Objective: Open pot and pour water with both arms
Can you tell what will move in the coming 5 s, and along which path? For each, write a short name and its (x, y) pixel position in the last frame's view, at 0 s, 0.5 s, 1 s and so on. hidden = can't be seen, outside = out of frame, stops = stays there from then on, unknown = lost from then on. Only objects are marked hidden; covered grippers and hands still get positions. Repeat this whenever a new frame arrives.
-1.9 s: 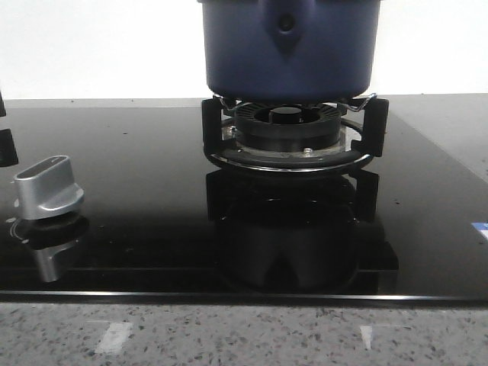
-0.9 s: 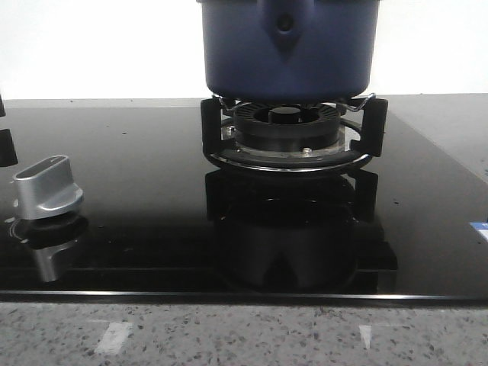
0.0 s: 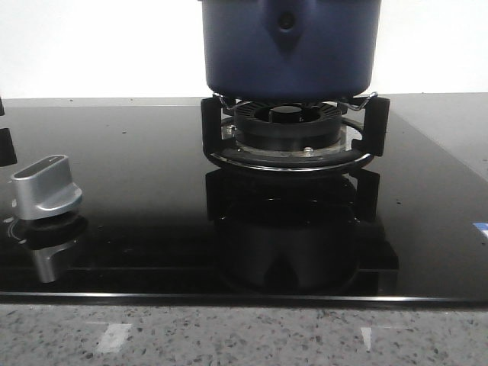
dark blue pot: (290, 49) (290, 49) (290, 49) (290, 49) (290, 49) (290, 49) (291, 49) (292, 49) (299, 50) stops

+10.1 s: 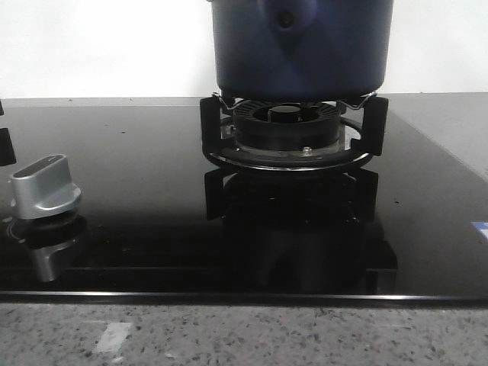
light blue bowl: hidden hidden hidden hidden hidden hidden hidden (483, 42) (483, 87) (484, 98) (485, 102)

